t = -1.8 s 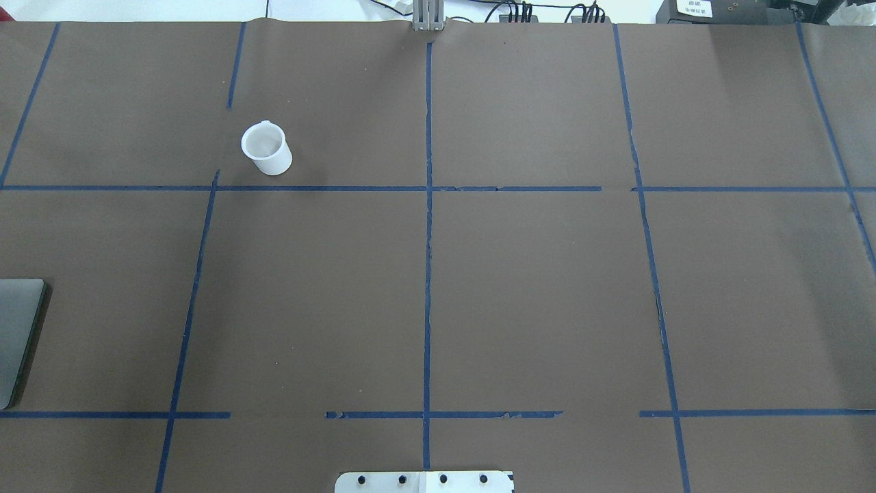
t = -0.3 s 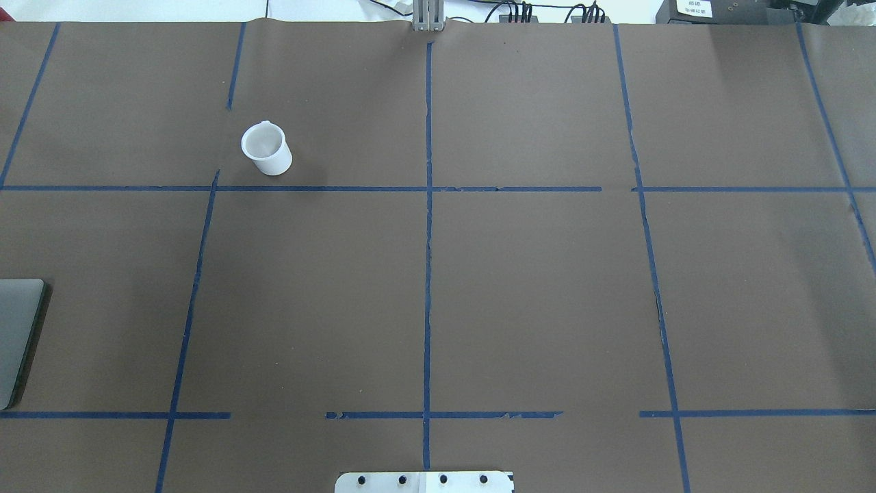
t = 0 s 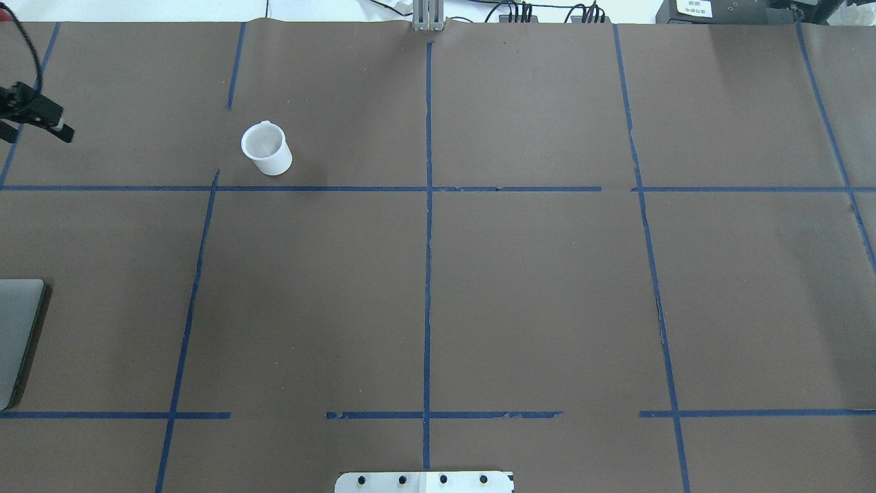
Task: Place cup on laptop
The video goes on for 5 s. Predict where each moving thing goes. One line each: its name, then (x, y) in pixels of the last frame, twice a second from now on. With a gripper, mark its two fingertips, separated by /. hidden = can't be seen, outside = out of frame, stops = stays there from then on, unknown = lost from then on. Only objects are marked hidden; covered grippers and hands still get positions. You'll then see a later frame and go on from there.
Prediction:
white cup: (267, 148) (267, 148) (267, 148) (267, 148) (265, 150) (263, 159) (254, 156) (188, 190) (84, 245) hidden hidden
robot's left gripper: (20, 139)/(70, 138) (151, 137)/(200, 129) (225, 131)/(271, 122) (244, 138)/(289, 130) (247, 146)/(288, 141) (260, 148)/(281, 145) (262, 141)/(270, 140) (210, 162)/(218, 161) (105, 222)/(113, 222) outside outside

